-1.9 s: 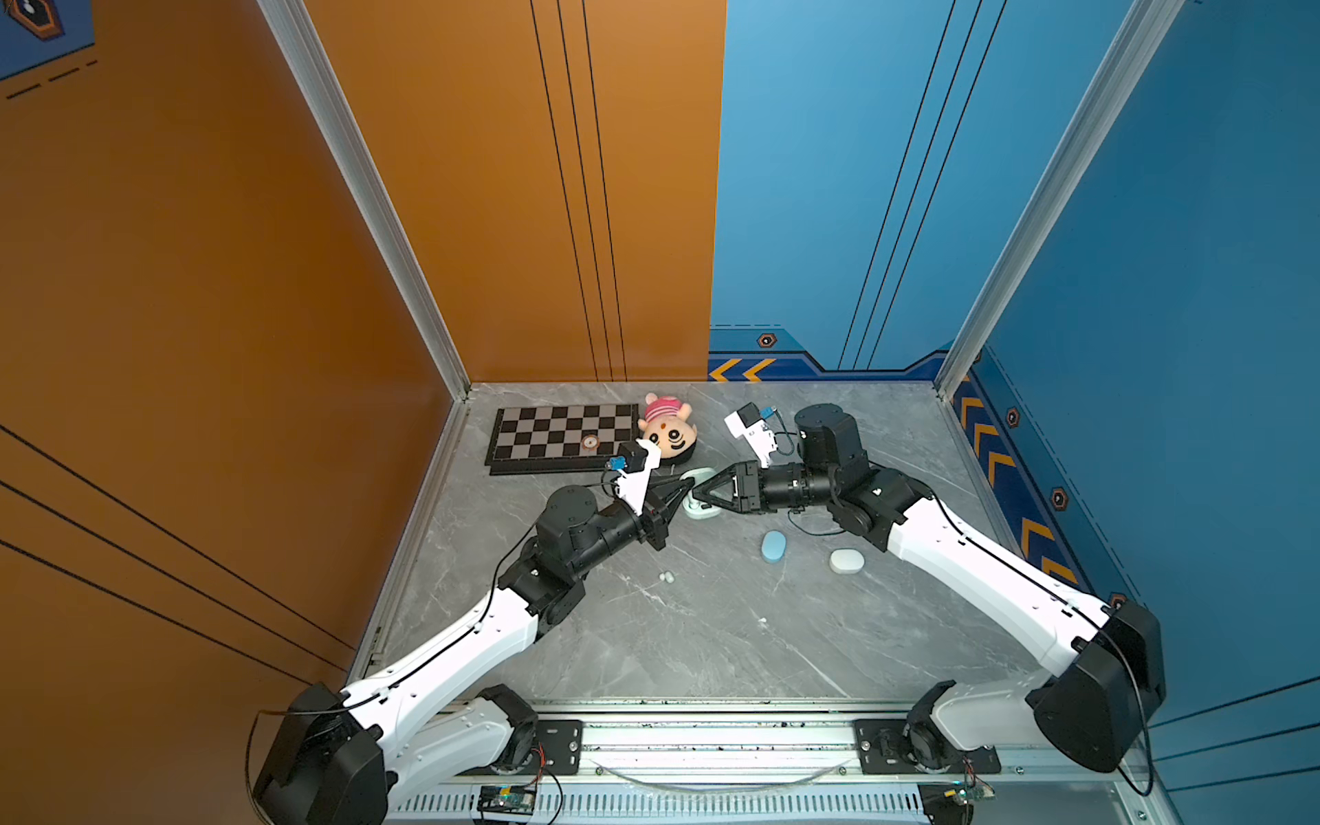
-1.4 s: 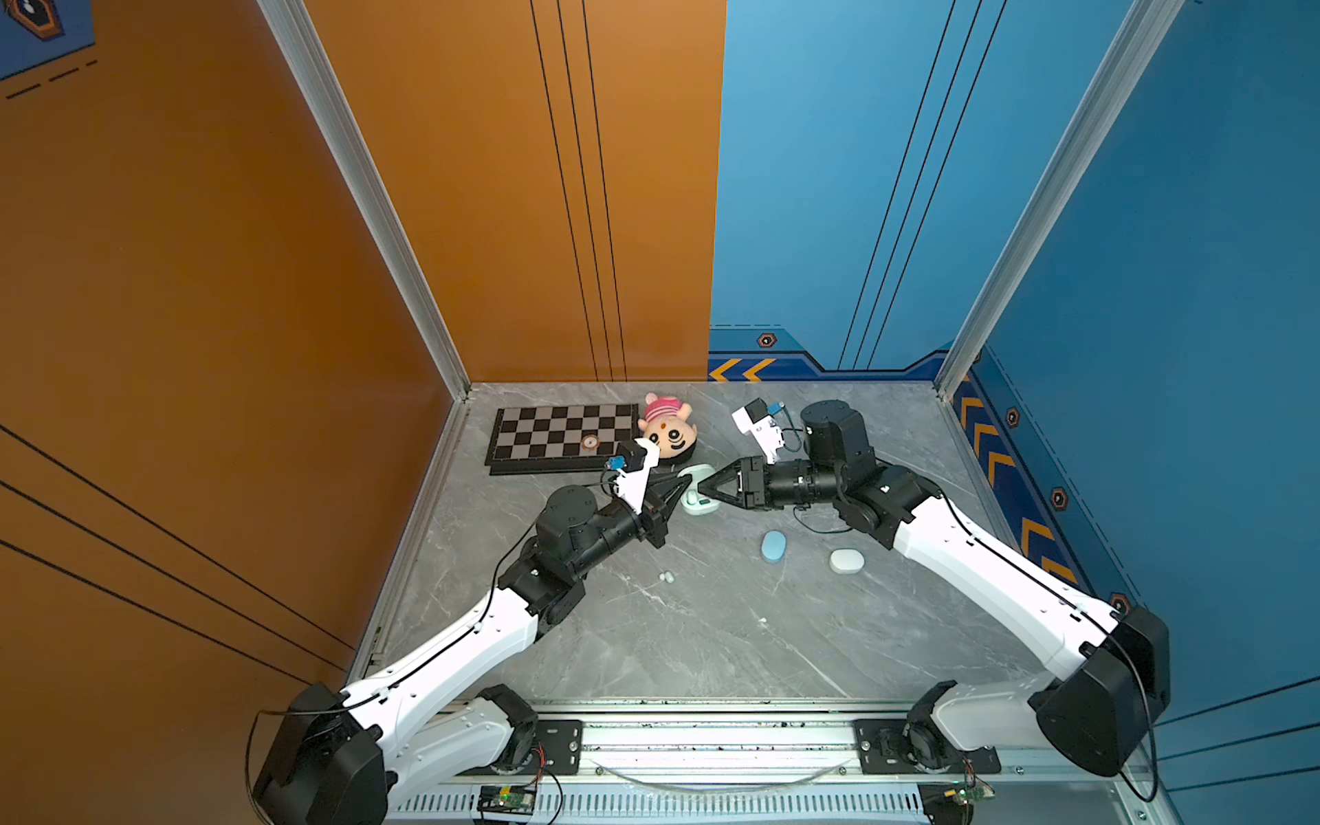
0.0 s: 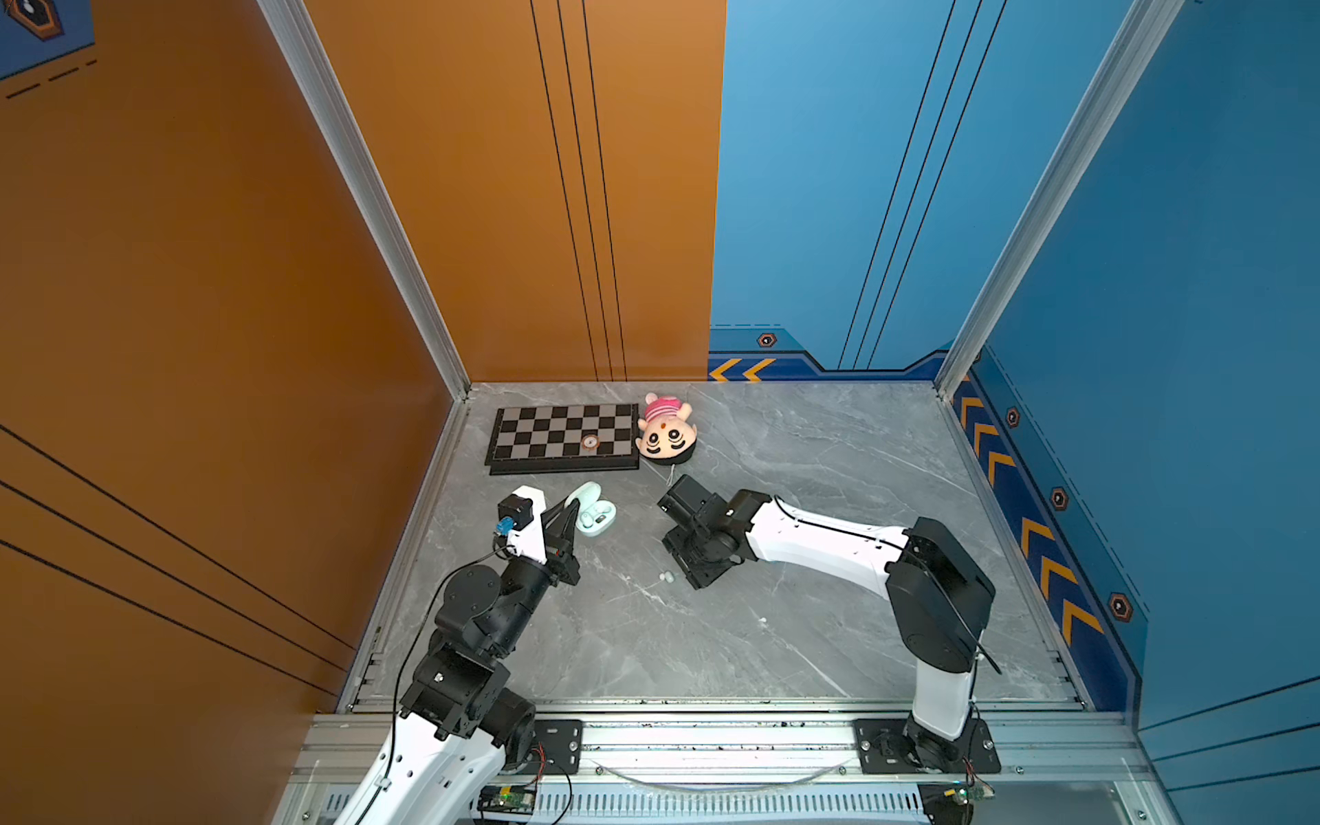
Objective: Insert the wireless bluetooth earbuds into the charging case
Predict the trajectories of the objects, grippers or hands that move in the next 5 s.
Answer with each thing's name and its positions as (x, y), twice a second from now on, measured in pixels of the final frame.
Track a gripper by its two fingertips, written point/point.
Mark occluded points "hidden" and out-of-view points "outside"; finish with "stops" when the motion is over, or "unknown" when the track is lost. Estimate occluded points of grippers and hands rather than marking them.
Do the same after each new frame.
mint green charging case: (592, 509) (585, 514) (582, 514) (580, 514) (580, 513) (580, 511) (580, 511) (580, 512) (590, 513) (622, 507) (657, 496)
small mint earbud: (666, 577) hidden hidden (664, 563) (664, 563) (664, 563) (664, 563) (665, 563) (672, 549) (698, 501) (703, 488)
robot's left gripper: (573, 500)/(578, 501) (565, 507)/(570, 508) (562, 506)/(568, 507) (561, 505)/(567, 506) (561, 504)/(566, 506) (560, 504)/(565, 505) (560, 504)/(565, 505) (559, 503)/(564, 505) (569, 504)/(574, 505) (605, 498)/(609, 499) (646, 480)/(649, 482)
robot's right gripper: (672, 551)/(688, 575) (652, 555)/(663, 581) (656, 554)/(666, 579) (660, 544)/(671, 564) (665, 545)/(679, 559) (662, 548)/(679, 553) (658, 556)/(670, 558) (661, 559)/(667, 560) (667, 550)/(673, 550) (698, 487)/(703, 489) (706, 465)/(710, 467)

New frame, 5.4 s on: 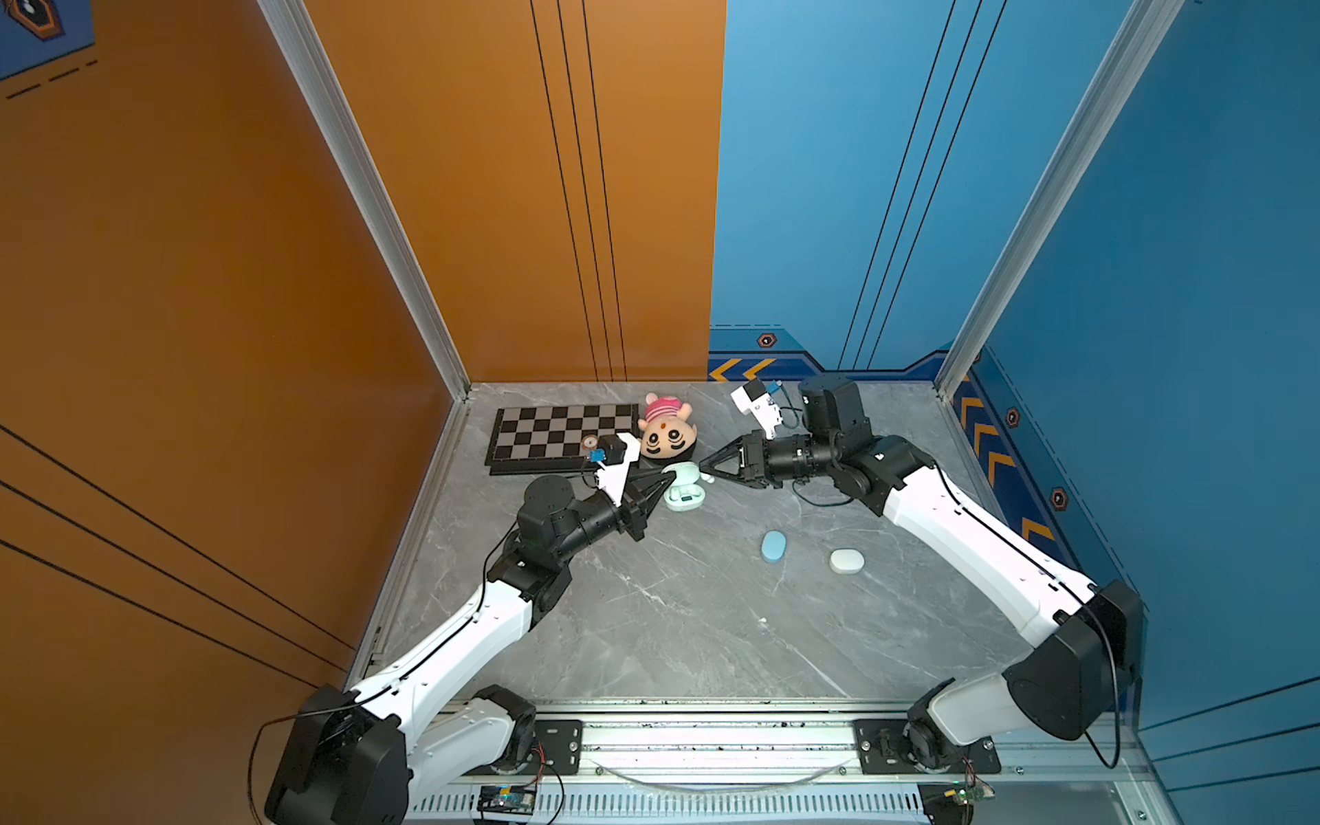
mint green charging case: (685, 487) (693, 481) (695, 483) (721, 507) (748, 531) (773, 586) (781, 596) stops
small mint earbud: (707, 478) (697, 483) (699, 489) (724, 516) (748, 543) (774, 598) (785, 607) stops
robot's left gripper: (671, 471)/(675, 474) (682, 464)/(685, 467) (685, 465)/(688, 469) (697, 469)/(700, 473) (729, 499)/(732, 503) (775, 578)/(778, 583) (780, 579)/(782, 583) (781, 579)/(784, 586) (759, 544)/(782, 580) (644, 477)/(687, 508) (616, 507)/(662, 531)
robot's right gripper: (702, 468)/(704, 469) (697, 477)/(699, 477) (698, 477)/(705, 478) (721, 446)/(730, 447) (819, 437)/(835, 451) (843, 487)/(859, 504) (873, 484)/(888, 503) (877, 484)/(892, 503) (858, 485)/(881, 504) (786, 540)/(818, 540) (787, 578)/(819, 574)

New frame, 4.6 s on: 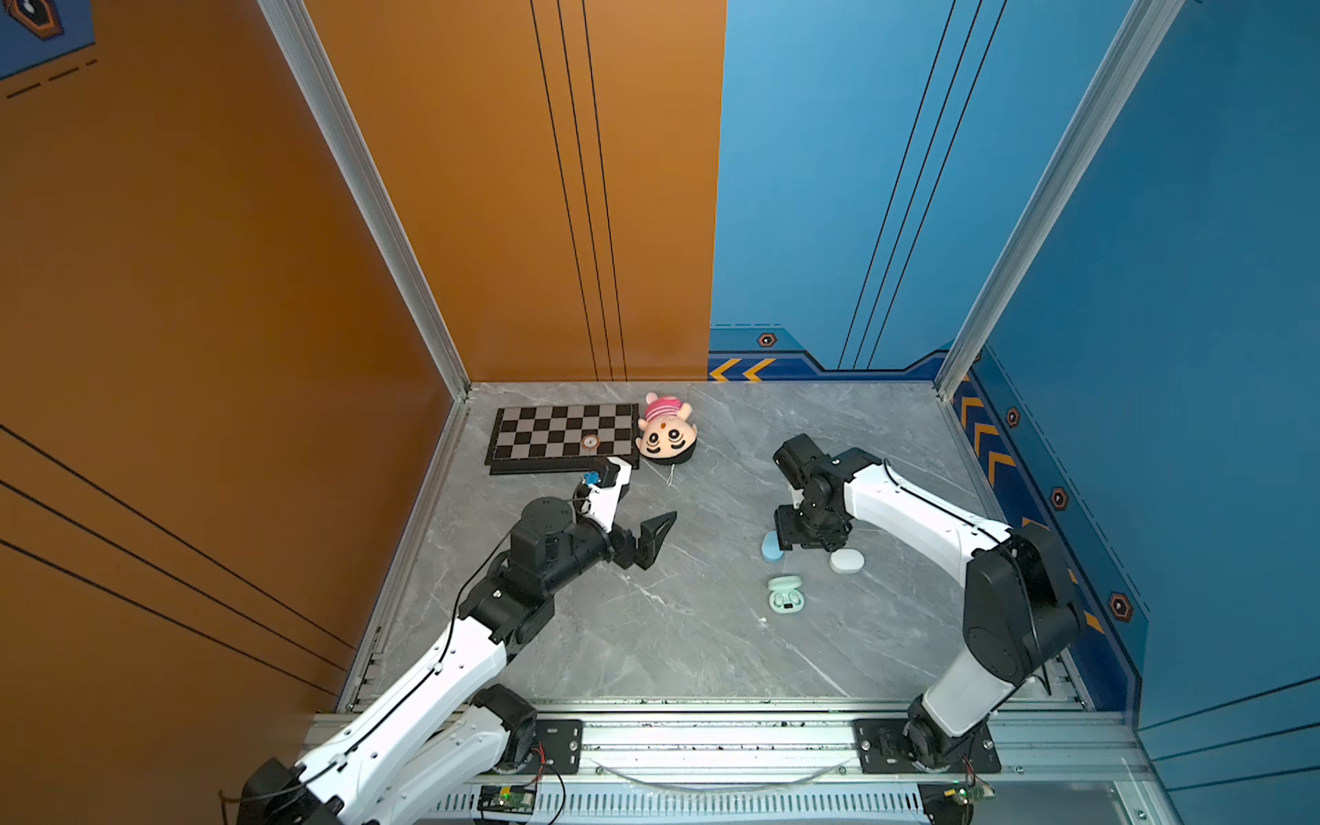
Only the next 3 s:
robot's left gripper: (631, 487)/(675, 515) (615, 509)/(661, 533) (559, 495)/(612, 499) (498, 542)/(550, 531) (524, 498)/(573, 498) stops
robot's right gripper: (783, 545)/(815, 544) (789, 584)/(821, 580) (820, 515)/(851, 519) (880, 532)/(913, 536) (864, 503)/(896, 507) (855, 491)/(905, 495) (855, 491)/(904, 495)

